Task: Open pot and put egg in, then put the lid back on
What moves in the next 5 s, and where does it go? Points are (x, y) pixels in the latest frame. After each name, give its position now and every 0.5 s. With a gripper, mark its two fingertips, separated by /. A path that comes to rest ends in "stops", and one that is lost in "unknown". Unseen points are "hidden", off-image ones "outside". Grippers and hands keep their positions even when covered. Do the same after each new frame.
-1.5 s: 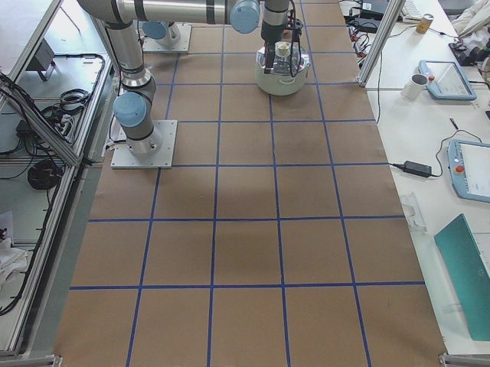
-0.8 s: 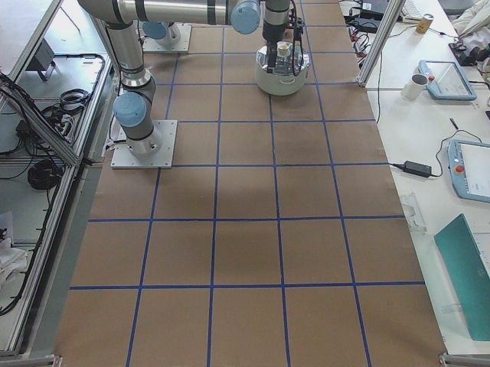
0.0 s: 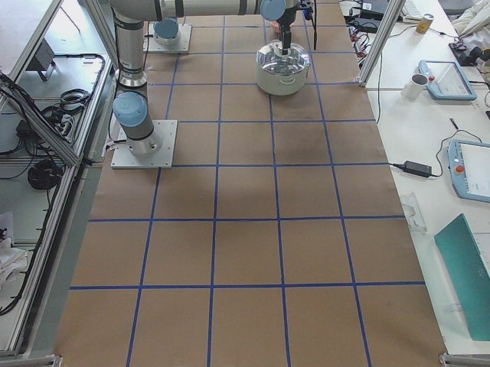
glass pot lid: (283, 58) (283, 58) (283, 58) (283, 58) (282, 58) (282, 57) (283, 56) (285, 60) (286, 70) (287, 80) (288, 86)
robot's left gripper: outside (280, 5)/(284, 13) (282, 14)/(284, 22) (282, 16)/(285, 24) (283, 16)/(285, 24) (283, 17)/(286, 25) (284, 20)/(287, 27) (284, 16)/(287, 23) (281, 19)/(283, 27) stops
robot's right gripper: (282, 41)/(285, 54) (283, 36)/(286, 49) (285, 38)/(287, 51) (284, 41)/(286, 54) (282, 43)/(284, 54) (280, 47)/(282, 54) (280, 44)/(282, 51) (284, 48)/(287, 55) (287, 63)/(290, 70) (286, 71)/(289, 79) (285, 72)/(288, 81)

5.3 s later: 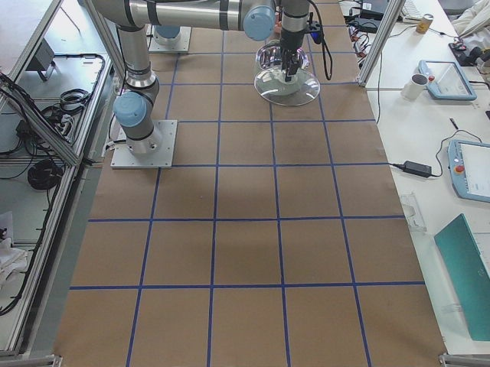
robot's left gripper: (280, 23)/(282, 30) (281, 25)/(282, 31) (281, 26)/(282, 30) (282, 23)/(283, 27) (285, 17)/(287, 21) (285, 22)/(288, 26) (281, 34)/(283, 39) (278, 56)/(280, 61) (277, 63)/(279, 68) (277, 57)/(281, 66) (271, 31)/(276, 40)

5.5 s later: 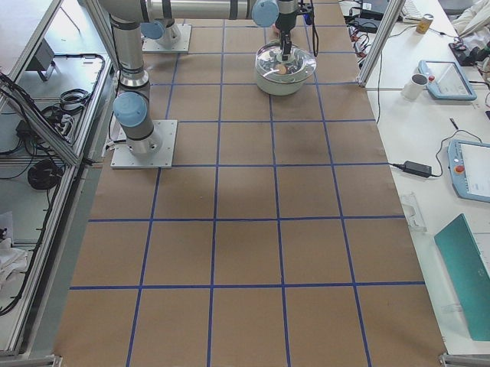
robot's left gripper: outside/(262, 7) outside stops
robot's right gripper: (283, 53)/(285, 60) (285, 45)/(286, 53) (288, 43)/(288, 51) (284, 44)/(283, 51) (280, 44)/(280, 52) (280, 45)/(279, 52) (281, 46)/(280, 53) (282, 47)/(281, 54) (282, 46)/(281, 54) (282, 35)/(280, 49) (283, 39)/(285, 54)

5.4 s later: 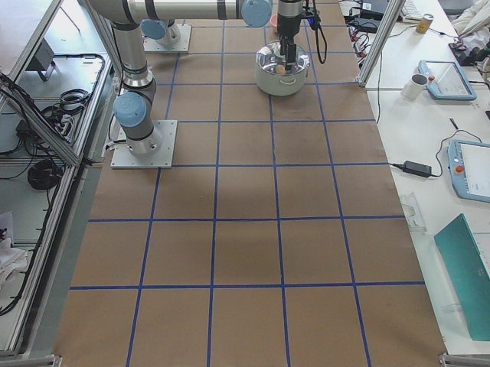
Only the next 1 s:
robot's right gripper: (284, 55)/(288, 69) (273, 63)/(274, 77) (273, 55)/(273, 71)

